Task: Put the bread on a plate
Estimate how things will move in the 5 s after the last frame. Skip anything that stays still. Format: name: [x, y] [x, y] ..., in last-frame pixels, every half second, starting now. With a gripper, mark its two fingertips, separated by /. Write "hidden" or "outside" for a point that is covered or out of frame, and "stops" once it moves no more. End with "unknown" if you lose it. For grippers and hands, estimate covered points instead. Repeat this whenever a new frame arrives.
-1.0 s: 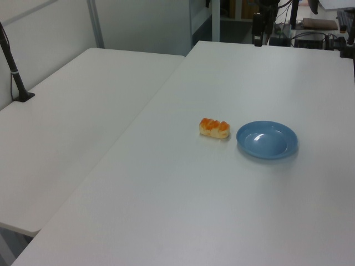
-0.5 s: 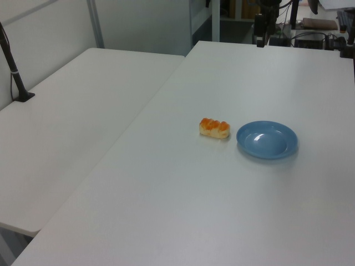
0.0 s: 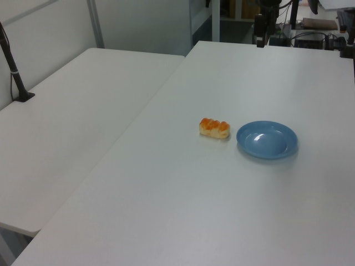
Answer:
bread loaf with orange top: [215, 129] [215, 129] [215, 129] [215, 129] [215, 129] [213, 129] [220, 120] [247, 121] [264, 133] [264, 137] [264, 139]
gripper: [270, 35]/[261, 47] [260, 41]/[250, 52] [238, 74]/[229, 86] [222, 107]/[214, 120] [219, 120]/[211, 133] [218, 129]/[213, 138] [218, 115]/[213, 123] [252, 120]/[250, 129] [265, 132]/[263, 142] [265, 130]/[263, 144] [263, 90]/[259, 105]

